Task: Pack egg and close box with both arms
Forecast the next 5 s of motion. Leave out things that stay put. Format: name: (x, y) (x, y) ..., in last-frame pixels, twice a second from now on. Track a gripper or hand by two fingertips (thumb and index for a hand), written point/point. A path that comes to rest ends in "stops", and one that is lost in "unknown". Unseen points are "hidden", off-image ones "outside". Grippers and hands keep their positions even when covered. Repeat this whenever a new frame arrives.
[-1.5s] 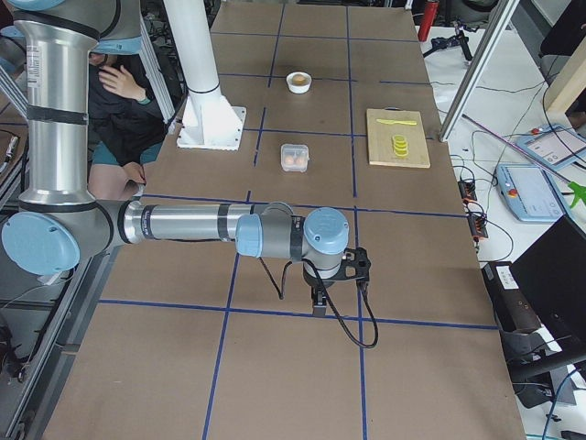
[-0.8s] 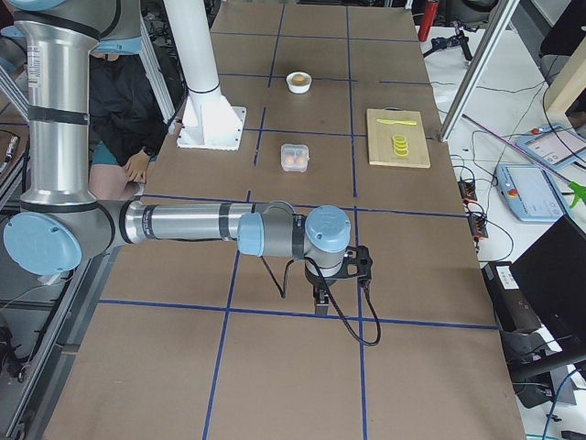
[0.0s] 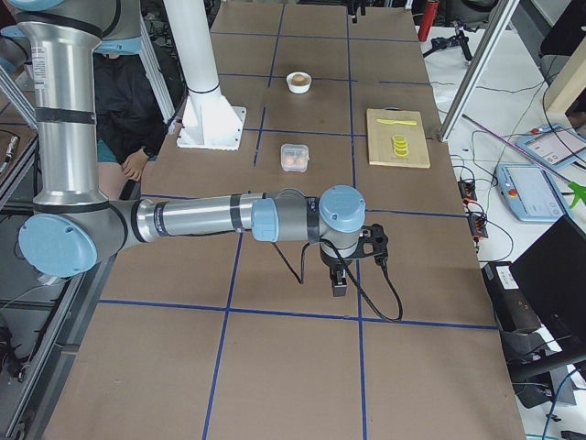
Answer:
robot's left gripper: (362, 18)/(354, 25) (336, 44)/(334, 49) (311, 62)/(312, 69) (303, 70)/(304, 79) (300, 73)/(302, 81) (299, 74)/(301, 82) (298, 76)/(300, 85) (298, 78)/(300, 87) stops

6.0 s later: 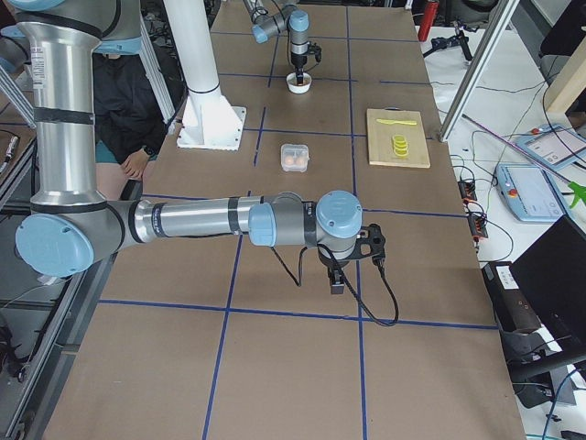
brown egg: (299, 80) (300, 76) (301, 71) (307, 73) (312, 80) (310, 104) (308, 128) (306, 140) (303, 146) (300, 152) hidden
robot's left gripper: (298, 82)/(299, 89) (301, 81)/(302, 87) (300, 73)/(301, 78) (300, 67)/(301, 72) (312, 81)/(313, 84) (314, 111)/(313, 112) (309, 134)/(306, 135) (308, 141)/(304, 142) (306, 145)/(302, 146) (304, 143)/(297, 145) (313, 132)/(305, 132)

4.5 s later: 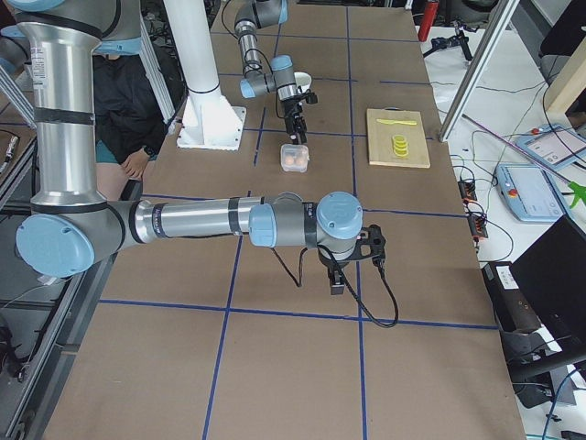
robot's left gripper: (304, 143)/(297, 144) (314, 131)/(306, 131) (327, 103)/(320, 105) (335, 75)/(329, 80) (353, 46)/(347, 54) (366, 23)/(358, 33) (373, 12)/(363, 23) (372, 10)/(362, 21) (366, 2)/(358, 12) outside outside
robot's right gripper: (331, 253)/(334, 285) (334, 248)/(338, 281) (337, 217)/(339, 248) (333, 180)/(331, 206) (308, 176)/(307, 188) (293, 174)/(293, 174) (292, 153)/(292, 153) (298, 126)/(298, 127) (318, 113)/(317, 129) (342, 140)/(344, 159) (345, 191)/(353, 215)

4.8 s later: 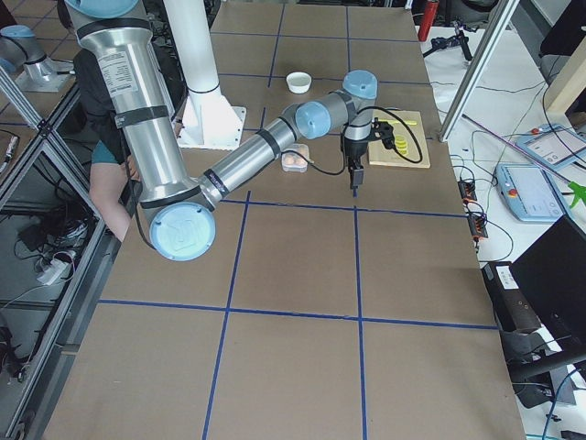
hand on the right: (123, 167)/(127, 176) (131, 170)/(132, 181) (138, 169)/(139, 180) (143, 168)/(144, 180) stops
robot's left gripper: outside outside outside outside outside/(334, 5) stops
robot's right gripper: (346, 168)/(352, 189) (337, 235)/(348, 264) (327, 270)/(335, 302) (321, 279)/(328, 312) (321, 282)/(326, 315) (321, 290)/(325, 323) (331, 292)/(334, 325) (338, 287)/(340, 321) (341, 277)/(343, 311) stops

